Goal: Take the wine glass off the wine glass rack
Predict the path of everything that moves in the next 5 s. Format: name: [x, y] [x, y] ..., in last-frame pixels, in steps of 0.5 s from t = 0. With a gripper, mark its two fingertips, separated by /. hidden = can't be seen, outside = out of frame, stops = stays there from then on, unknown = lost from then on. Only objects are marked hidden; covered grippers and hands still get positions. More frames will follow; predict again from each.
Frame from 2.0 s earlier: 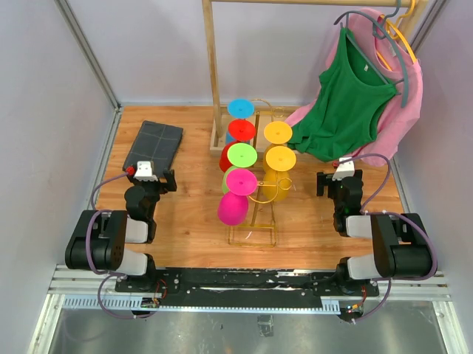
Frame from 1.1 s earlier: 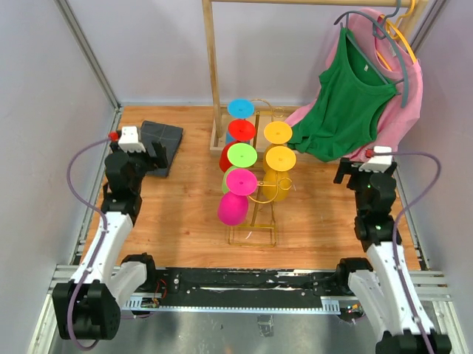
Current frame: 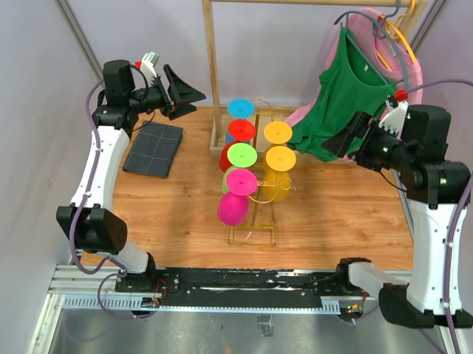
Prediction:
blue wine glass: [239, 120] [239, 120] [239, 120] [239, 120] [239, 120] [240, 119] [240, 118] [239, 115] [234, 114] [231, 116] [219, 113]
robot's left gripper: [196, 108]/[205, 96] [207, 105]/[215, 94] [216, 106]/[222, 96] [228, 108]/[231, 101] [229, 110]/[232, 104] [232, 107]/[232, 107] [230, 106]/[230, 106] [228, 100]/[228, 100] [222, 100]/[222, 100] [219, 102]/[219, 102] [186, 91]/[186, 91]
robot's right gripper: [323, 144]/[348, 154] [305, 113]/[321, 127] [299, 99]/[310, 114] [299, 100]/[310, 115] [300, 99]/[311, 115] [300, 101]/[311, 117] [301, 105]/[313, 120] [303, 106]/[315, 121] [303, 108]/[316, 123] [303, 112]/[315, 126] [304, 105]/[317, 120]

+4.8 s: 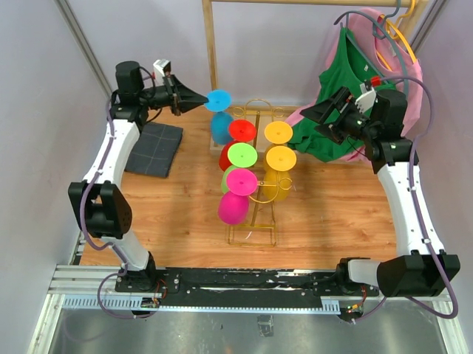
blue wine glass: [220, 117] [216, 104] [212, 92] [221, 94] [224, 96] [210, 106] [204, 132] [203, 145] stops
robot's left gripper: [207, 99]/[207, 99] [173, 86]/[173, 86] [190, 91]/[190, 91] [203, 94]/[203, 94] [209, 130]/[209, 130] [197, 148]/[197, 148] [187, 172]/[187, 172] [184, 182]/[184, 182] [184, 182]/[184, 182] [183, 181]/[183, 181] [181, 172]/[179, 179]
robot's right gripper: [303, 112]/[315, 127] [302, 86]/[315, 98] [276, 87]/[288, 94] [276, 91]/[287, 97] [285, 75]/[292, 79] [268, 77]/[273, 83] [245, 96]/[252, 97] [221, 123]/[230, 119] [211, 137]/[221, 129] [199, 147]/[204, 142] [199, 144]/[199, 144]

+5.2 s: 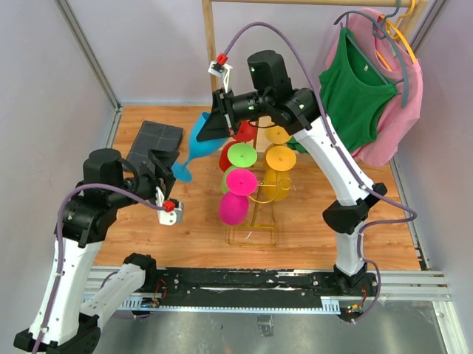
blue wine glass: [203, 142] [236, 97] [321, 93] [345, 158] [336, 169] [331, 176] stops
robot's left gripper: [179, 153]/[177, 177] [149, 111]/[173, 139] [144, 93]/[176, 120] [152, 83]/[184, 108] [152, 84]/[184, 108] [151, 88]/[183, 112] [151, 90]/[182, 115] [152, 90]/[184, 115] [180, 80]/[204, 94] [211, 122]/[221, 114] [219, 135]/[227, 125]
robot's right gripper: [197, 139]/[198, 138] [236, 92]/[237, 92] [325, 87]/[326, 87] [337, 148]/[338, 148] [330, 166]/[330, 166] [325, 164]/[325, 164] [322, 169]/[326, 169] [323, 154]/[342, 158] [319, 131]/[344, 131] [275, 131]/[297, 125] [283, 126]/[309, 121]

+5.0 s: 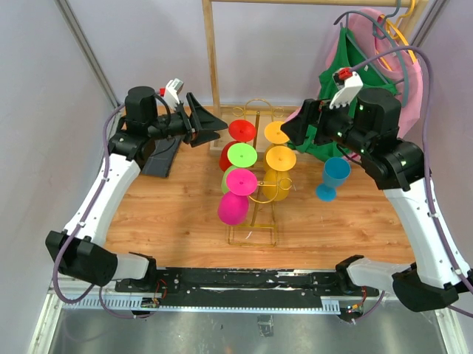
red wine glass: [236, 145] [236, 145] [236, 145] [237, 143] [238, 141] [237, 139] [231, 139] [225, 120] [219, 101] [212, 98] [202, 132]
robot's left gripper: [219, 135]/[227, 125] [225, 130]/[229, 122] [227, 130]/[230, 124] [231, 129]/[233, 125] [232, 128]/[232, 128] [225, 121]/[225, 121] [220, 124]/[220, 124] [200, 119]/[200, 119] [186, 83]/[186, 83] [201, 131]/[201, 131] [185, 174]/[185, 174]
robot's right gripper: [282, 126]/[309, 121] [286, 128]/[314, 124] [287, 128]/[315, 123] [287, 128]/[315, 124] [289, 129]/[317, 125] [290, 129]/[318, 125] [289, 129]/[318, 125] [289, 131]/[317, 126] [283, 126]/[310, 121] [278, 103]/[304, 95] [252, 103]/[270, 96]

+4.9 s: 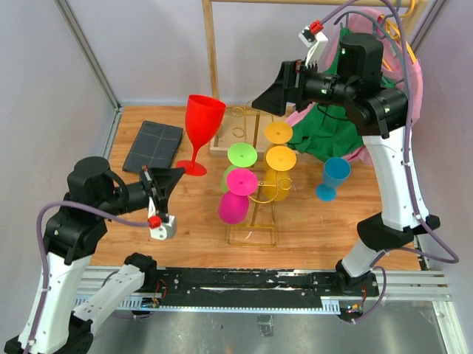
red wine glass: [202, 129] [203, 160] [203, 163] [203, 164] [312, 147] [425, 129] [380, 181] [373, 192] [366, 190] [362, 193] [364, 194]
robot's left gripper: [185, 170]/[185, 170] [179, 196]/[179, 196] [179, 197]/[179, 197] [178, 193]/[177, 197] [161, 138]/[172, 163] [154, 123]/[173, 149] [158, 122]/[176, 148] [157, 124]/[176, 151] stops
robot's right gripper: [253, 104]/[271, 97] [224, 143]/[238, 128] [205, 162]/[219, 144] [199, 168]/[199, 168] [284, 98]/[284, 98] [420, 126]/[421, 127] [371, 179]/[372, 179] [365, 185]/[366, 186] [359, 182]/[359, 183] [355, 185]/[358, 186] [360, 170]/[378, 175]

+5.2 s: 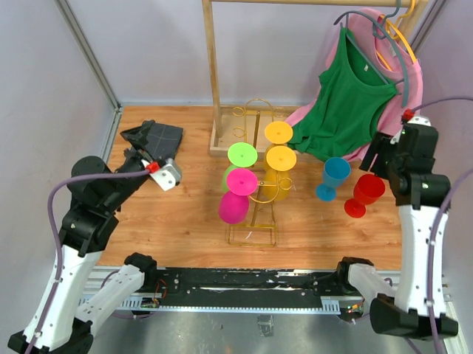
green wine glass: [239, 167] [239, 167] [239, 167] [239, 167] [239, 167] [239, 167] [239, 167] [240, 165] [242, 161] [237, 159] [232, 160]
robot's left gripper: [155, 121]/[175, 149] [181, 94]/[207, 114] [210, 139]/[220, 139] [208, 154]/[214, 150] [217, 159]/[221, 152] [224, 155]/[227, 148] [229, 156]/[232, 150] [232, 152]/[232, 151] [230, 150]/[230, 150] [224, 146]/[224, 146] [219, 148]/[219, 148]
robot's right gripper: [367, 160]/[389, 167] [347, 131]/[376, 131] [302, 135]/[325, 134] [301, 140]/[328, 139] [304, 143]/[332, 142] [308, 143]/[336, 142] [310, 143]/[339, 143] stops

